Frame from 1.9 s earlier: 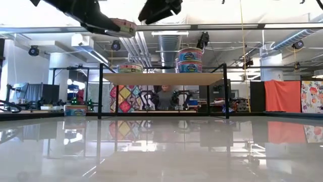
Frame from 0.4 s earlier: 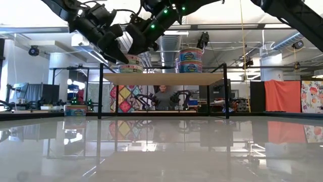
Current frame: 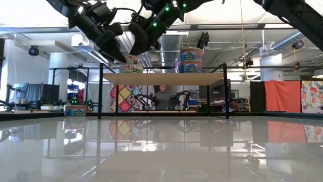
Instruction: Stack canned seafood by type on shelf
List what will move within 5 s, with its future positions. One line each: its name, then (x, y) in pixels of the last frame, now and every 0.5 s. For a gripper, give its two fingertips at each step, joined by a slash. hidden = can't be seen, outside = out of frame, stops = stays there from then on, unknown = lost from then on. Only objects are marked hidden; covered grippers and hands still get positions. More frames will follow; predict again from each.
green tuna can: (127, 60) (129, 61) (132, 60) (131, 59) (129, 59) (129, 60) (130, 60) stops
robot's left gripper: (124, 66)/(125, 63) (126, 68)/(127, 65) (130, 67)/(130, 63) (129, 67)/(130, 63) (127, 64)/(126, 60) (127, 68)/(127, 64) (128, 68)/(128, 64) (122, 68)/(121, 63) (118, 55)/(118, 49) (126, 50)/(131, 45) (127, 60)/(132, 58)
robot's right gripper: (131, 60)/(131, 60) (126, 49)/(126, 49) (129, 58)/(129, 58) (131, 60)/(131, 60) (131, 61)/(131, 61) (130, 58)/(130, 58) (132, 60)/(132, 60) (138, 65)/(138, 65) (134, 62)/(134, 62) (139, 40)/(139, 40) (155, 26)/(155, 26)

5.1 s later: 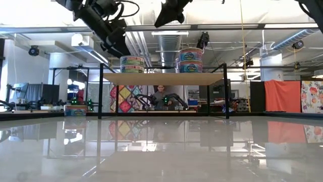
robot's left gripper: (125, 60)/(130, 59) (120, 56)/(126, 55) (126, 60)/(131, 59) (124, 55)/(129, 53) (116, 36)/(116, 22) (65, 36)/(60, 13) (75, 40)/(90, 34) (63, 54)/(84, 53) (70, 91)/(88, 82) (78, 99)/(87, 92) (80, 101)/(80, 101)
robot's right gripper: (155, 26)/(155, 26) (158, 32)/(158, 32) (163, 35)/(163, 35) (172, 39)/(172, 39) (166, 11)/(166, 11) (173, 11)/(173, 11) outside outside outside outside outside

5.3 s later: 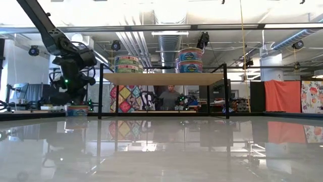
blue and pink salmon can: (77, 111) (78, 111) (74, 112) (75, 113) (76, 114) (76, 114) (76, 114) (87, 114) (101, 114) (115, 114) (118, 114)
robot's left gripper: (79, 109)/(79, 109) (77, 110)/(77, 110) (73, 107)/(73, 107) (73, 104)/(73, 104) (101, 82)/(101, 82) (47, 70)/(46, 70) (45, 102)/(45, 102) (103, 98)/(103, 98) (77, 87)/(75, 89) (78, 104)/(79, 104) (76, 126)/(84, 131)
robot's right gripper: outside outside outside outside outside outside outside outside (229, 28)/(229, 28) (205, 45)/(204, 46) (178, 95)/(179, 87)

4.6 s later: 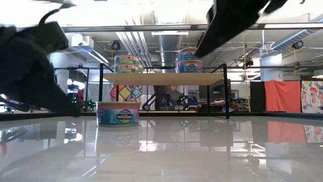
blue and pink salmon can: (118, 114) (118, 114) (118, 114) (118, 114) (123, 114) (121, 114) (119, 86) (136, 34) (165, 21) (188, 32) (191, 40)
robot's left gripper: (77, 111)/(79, 113) (78, 127)/(87, 133) (94, 123)/(105, 134) (114, 123)/(121, 128) (121, 118)/(126, 121) (131, 124)/(138, 130) (130, 109)/(134, 109) (148, 42)/(149, 27) (175, 28)/(177, 16) (197, 40)/(198, 30) (195, 47)/(197, 40)
robot's right gripper: (200, 55)/(199, 56) (172, 101)/(175, 92) (148, 115)/(158, 105) (138, 107)/(149, 102) (148, 98)/(158, 91) (141, 106)/(151, 100) (161, 80)/(167, 76) (175, 13)/(179, 20) outside/(201, 2) outside (202, 24)/(206, 24)

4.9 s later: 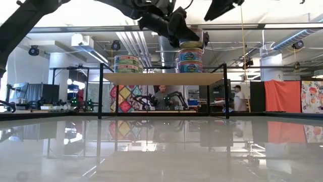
robot's right gripper: (205, 20)/(209, 19) (193, 27)/(198, 27) (189, 26)/(194, 28) (184, 41)/(189, 41) (185, 40)/(190, 40) (185, 43)/(190, 44) (185, 43)/(190, 43) (186, 42)/(191, 42) (188, 44)/(193, 44) (189, 45)/(194, 45) (191, 46)/(195, 46)

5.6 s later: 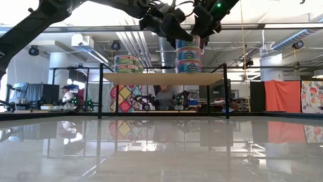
blue and pink salmon can: (188, 42) (188, 42) (190, 42) (192, 42) (195, 43) (196, 43) (194, 43) (190, 43) (187, 43) stops
blue and pink salmon can: (188, 54) (188, 54) (190, 54) (192, 54) (195, 54) (195, 54) (193, 55) (190, 55) (186, 55) stops
blue and pink salmon can: (189, 66) (189, 66) (191, 66) (193, 66) (196, 67) (196, 67) (194, 67) (191, 67) (187, 67) stops
robot's left gripper: (193, 46)/(190, 38) (194, 49)/(191, 41) (196, 55)/(196, 45) (197, 54)/(196, 44) (199, 54)/(200, 45) (187, 52)/(190, 45) (172, 42)/(175, 34) (167, 37)/(172, 29) (168, 48)/(174, 41) (170, 55)/(177, 50) (162, 57)/(171, 57)
robot's right gripper: (191, 46)/(195, 47) (192, 48)/(196, 49) (195, 50)/(199, 51) (196, 50)/(199, 51) (197, 51)/(200, 52) (196, 51)/(200, 52) (194, 51)/(197, 52) (187, 43)/(191, 44) (208, 35)/(210, 37) (206, 55)/(208, 56) (203, 56)/(206, 57)

